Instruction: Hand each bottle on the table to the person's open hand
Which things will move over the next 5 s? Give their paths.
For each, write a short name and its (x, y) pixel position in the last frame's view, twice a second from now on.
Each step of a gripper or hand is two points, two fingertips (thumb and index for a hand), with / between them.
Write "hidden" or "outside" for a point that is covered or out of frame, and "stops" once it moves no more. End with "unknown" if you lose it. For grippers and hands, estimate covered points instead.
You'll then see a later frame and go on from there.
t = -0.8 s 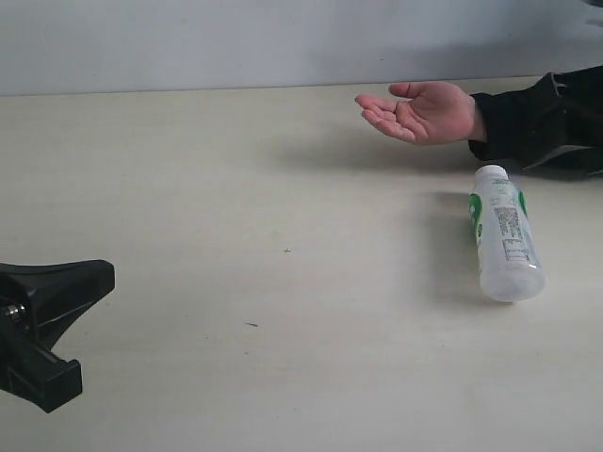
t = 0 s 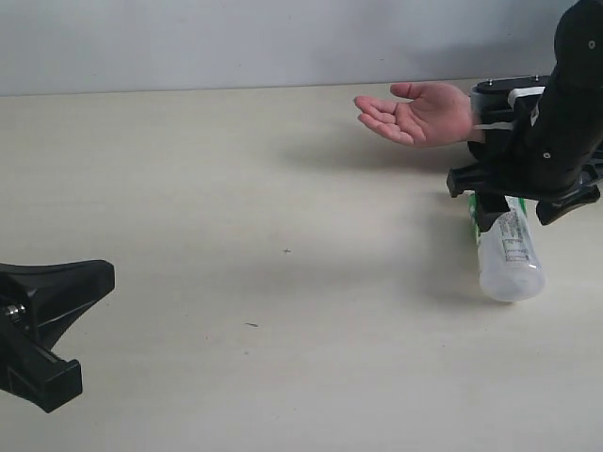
clear plastic bottle with green label: (505, 235) (501, 237) (493, 211) (460, 111) (433, 71) (421, 96) (419, 115) (432, 124) hidden hidden hidden
person's hand: (392, 89)/(355, 100) (392, 89)/(356, 100) (392, 89)/(356, 100) (392, 90)/(356, 100) (393, 91)/(358, 100) (396, 91)/(361, 99) (407, 94)/(370, 101) (431, 99)/(388, 105) outside outside outside
robot's right gripper: (479, 225)/(538, 219) (469, 247)/(524, 242) (467, 229)/(520, 224) (426, 114)/(479, 116) (395, 74)/(441, 71) (389, 108)/(432, 104) (385, 108)/(435, 103) (423, 28)/(424, 28) (443, 6)/(444, 6) outside (547, 230)/(548, 230)

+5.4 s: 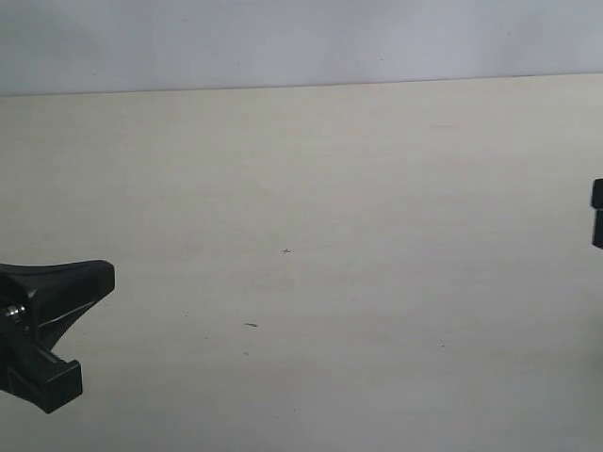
robot's left gripper: (114, 283)/(115, 283) (114, 283)/(115, 283) (114, 283)/(115, 283) (114, 283)/(115, 283) (114, 283)/(115, 283) (80, 258)/(80, 258) outside outside outside outside outside

